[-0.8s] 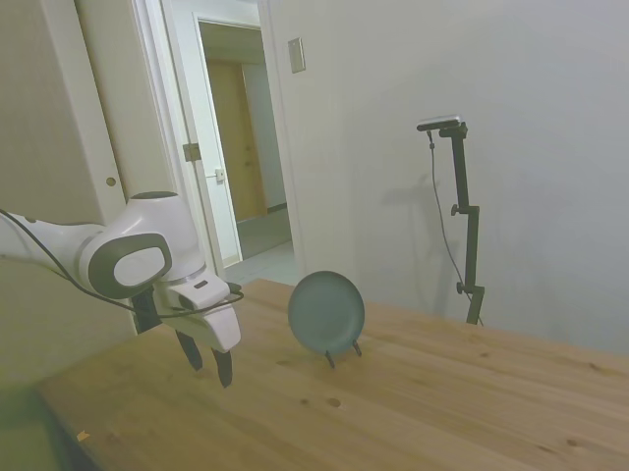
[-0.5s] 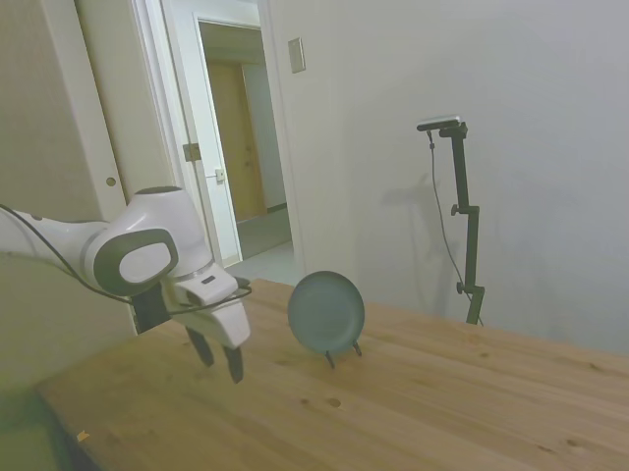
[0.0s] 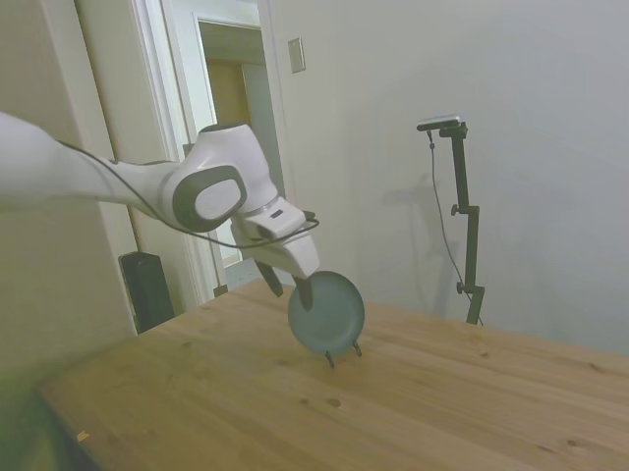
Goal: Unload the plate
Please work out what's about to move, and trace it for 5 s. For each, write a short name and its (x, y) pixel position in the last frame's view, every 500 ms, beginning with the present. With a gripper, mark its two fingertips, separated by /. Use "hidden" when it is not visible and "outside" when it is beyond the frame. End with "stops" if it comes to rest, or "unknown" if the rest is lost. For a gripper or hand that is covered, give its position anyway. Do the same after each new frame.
teal round plate: (326, 313) (326, 313) (326, 313) (326, 313) (326, 313) (326, 313) (327, 312) (329, 309) (333, 290) (303, 249) (248, 275)
gripper: (308, 306)/(282, 293) (316, 273)/(290, 263) (312, 281)/(288, 269) (308, 289)/(284, 277) (308, 288)/(284, 277) (305, 288)/(286, 279) (304, 287)/(295, 283) (304, 285)/(302, 284) (307, 266)/(307, 266) (278, 216)/(278, 216) (213, 248)/(213, 248)

